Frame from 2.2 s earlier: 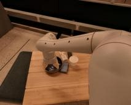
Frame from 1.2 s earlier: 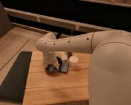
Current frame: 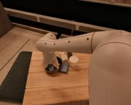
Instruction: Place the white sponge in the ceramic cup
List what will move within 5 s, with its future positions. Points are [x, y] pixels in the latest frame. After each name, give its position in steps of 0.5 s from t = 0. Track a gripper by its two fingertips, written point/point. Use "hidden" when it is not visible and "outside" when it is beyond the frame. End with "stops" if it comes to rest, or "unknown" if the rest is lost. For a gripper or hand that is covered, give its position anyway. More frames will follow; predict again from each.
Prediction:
robot's right gripper: [45, 69]/[58, 68] [50, 65]/[63, 63] [54, 63]/[66, 61] [55, 65]/[68, 64] [66, 66]/[78, 68] [70, 65]/[81, 66] [69, 65]/[80, 66] [71, 64]/[82, 66] [69, 67]/[79, 69] [65, 67]/[76, 68] [61, 67]/[71, 67]

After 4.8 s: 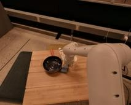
blue-grey sponge: [65, 68] [65, 68] [65, 68] [65, 67] [65, 64] [66, 57] [68, 52] [70, 52] [72, 54] [72, 56] [72, 56]
black bowl: [53, 65] [50, 64] stops
robot's right gripper: [63, 67]/[73, 67] [60, 68]/[70, 68] [60, 69]/[69, 69] [64, 69]/[66, 69] [64, 65]/[65, 65] [64, 58]/[65, 58] [67, 53]/[68, 53] [70, 53]/[70, 53] [72, 54]/[73, 54] [72, 55]/[73, 55] [72, 55]/[72, 55]

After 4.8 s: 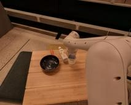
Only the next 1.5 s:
blue-grey sponge: [72, 56] [71, 56] [71, 58] [72, 59]
robot's right gripper: [72, 55]/[73, 55] [71, 56]/[72, 56] [69, 57]/[73, 57] [66, 58]/[77, 58]

